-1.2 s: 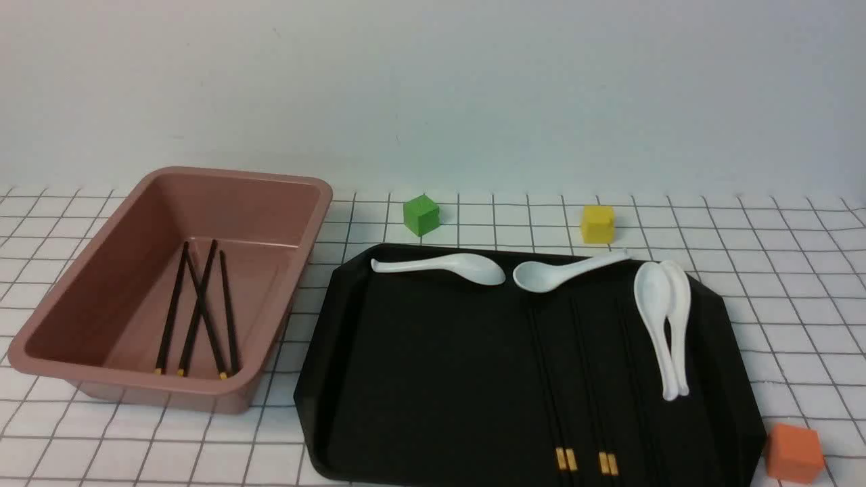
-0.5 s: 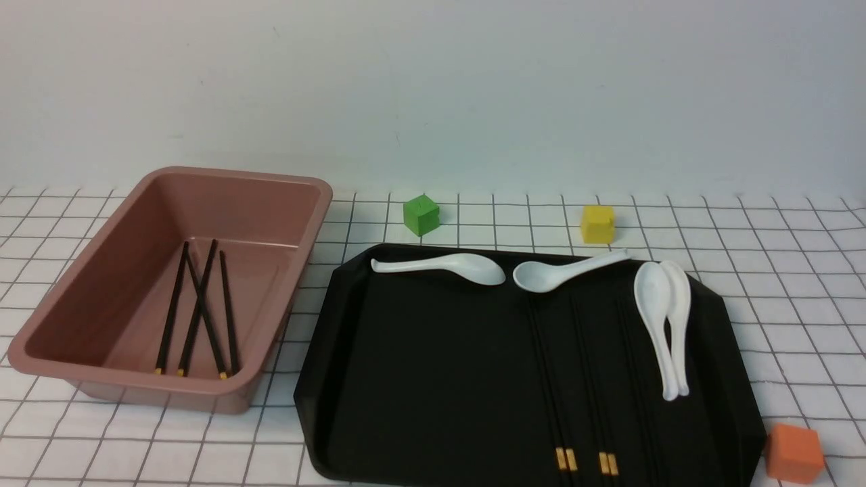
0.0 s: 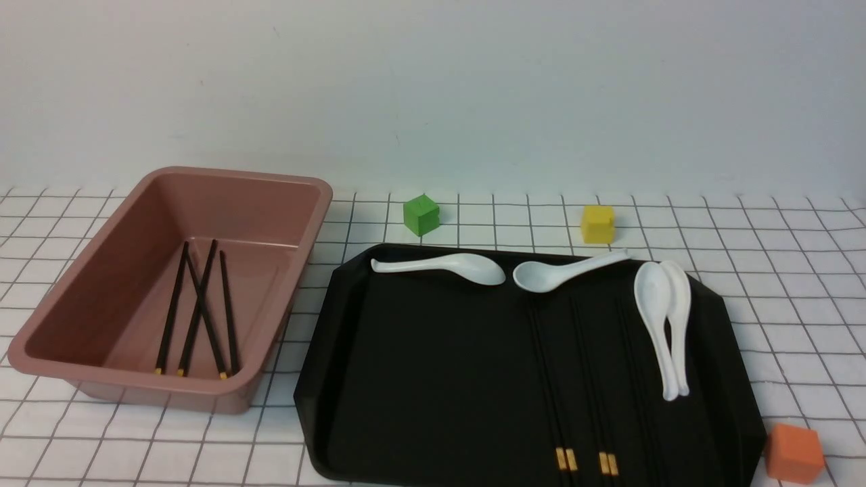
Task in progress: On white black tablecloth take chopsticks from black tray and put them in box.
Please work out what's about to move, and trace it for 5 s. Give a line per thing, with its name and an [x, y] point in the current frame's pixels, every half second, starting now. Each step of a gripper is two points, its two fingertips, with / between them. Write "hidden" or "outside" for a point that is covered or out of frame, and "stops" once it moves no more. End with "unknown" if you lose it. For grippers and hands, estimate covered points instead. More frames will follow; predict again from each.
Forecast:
pair of black chopsticks with gold bands: [551, 388] [551, 388] [551, 388] [551, 388] [551, 388] [551, 388] [544, 391] [489, 298] [306, 216] [212, 265] [218, 308]
robot's right gripper: outside outside outside outside [597, 442]/[600, 441] [537, 435]/[570, 426] [551, 453]/[567, 448] [557, 405]/[575, 403] [270, 241]/[288, 241] [212, 293]/[234, 289] [330, 133]/[354, 124]

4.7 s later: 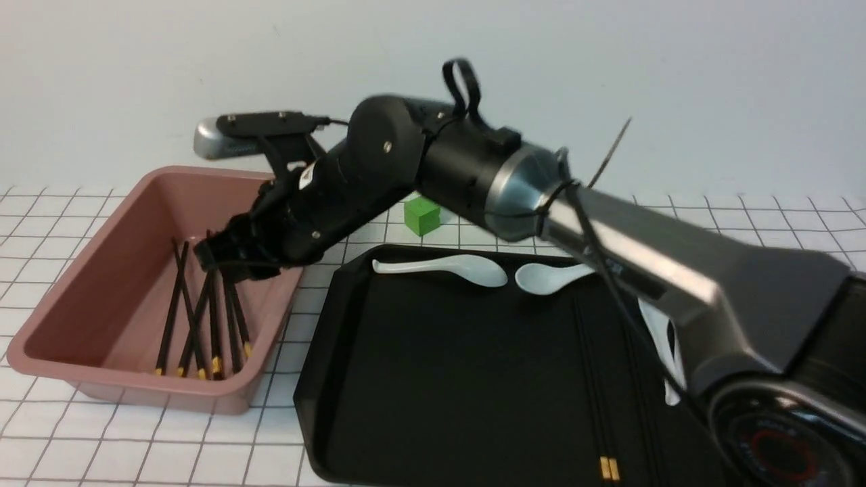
robot's right gripper: [222, 273]/[247, 266] outside outside outside outside [844, 470]/[848, 464] outside outside outside stops

